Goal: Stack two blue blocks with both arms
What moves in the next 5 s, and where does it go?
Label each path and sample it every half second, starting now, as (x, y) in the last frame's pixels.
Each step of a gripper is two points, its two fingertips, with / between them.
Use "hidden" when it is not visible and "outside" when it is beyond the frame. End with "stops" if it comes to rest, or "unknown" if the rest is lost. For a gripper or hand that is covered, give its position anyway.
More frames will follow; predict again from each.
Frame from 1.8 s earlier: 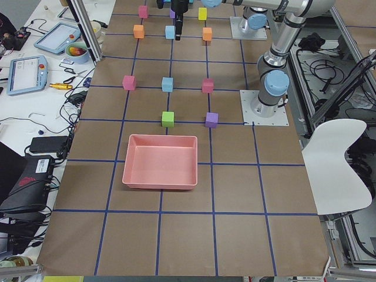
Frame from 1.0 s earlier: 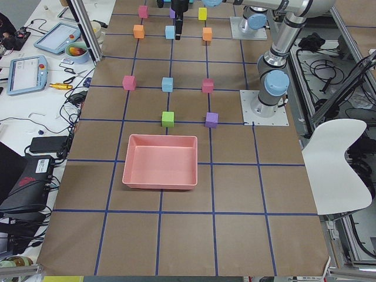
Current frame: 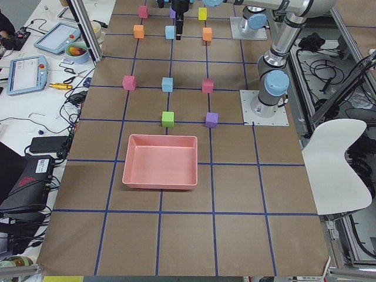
light blue block: (170, 32) (170, 32) (170, 32) (170, 32) (169, 34) (167, 35) (167, 40) (168, 48) (168, 55) stops
left gripper: (160, 8)/(162, 5) (170, 19)/(171, 15) (171, 28)/(172, 23) (170, 32)/(171, 27) (168, 35)/(169, 30) (166, 37)/(168, 32) (165, 42)/(167, 37) (166, 51)/(168, 46) (166, 57)/(168, 52) stops
right gripper: (178, 40)/(179, 35) (178, 41)/(179, 36) (178, 41)/(179, 36) (178, 41)/(179, 36) (178, 41)/(179, 36) (178, 41)/(179, 36) (178, 42)/(179, 36) (177, 43)/(177, 38) (175, 47)/(176, 42) (172, 58)/(173, 52) (169, 68)/(170, 63)

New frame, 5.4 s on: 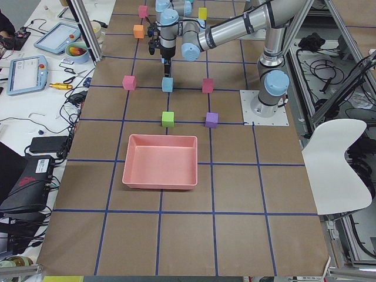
light blue block: (167, 85) (167, 85) (166, 76) (164, 63) (161, 50) (162, 45) (164, 46) (165, 48) stops
left gripper: (164, 50)/(165, 44) (161, 34)/(163, 29) outside outside outside outside outside outside outside outside outside
right gripper: (167, 77)/(167, 71) (166, 84)/(167, 78) (165, 79)/(166, 73) (163, 65)/(163, 60) (161, 52)/(161, 47) (162, 47)/(162, 42) (164, 49)/(164, 44) (164, 50)/(164, 45) (163, 49)/(163, 43) (161, 47)/(161, 41) (159, 45)/(159, 39)

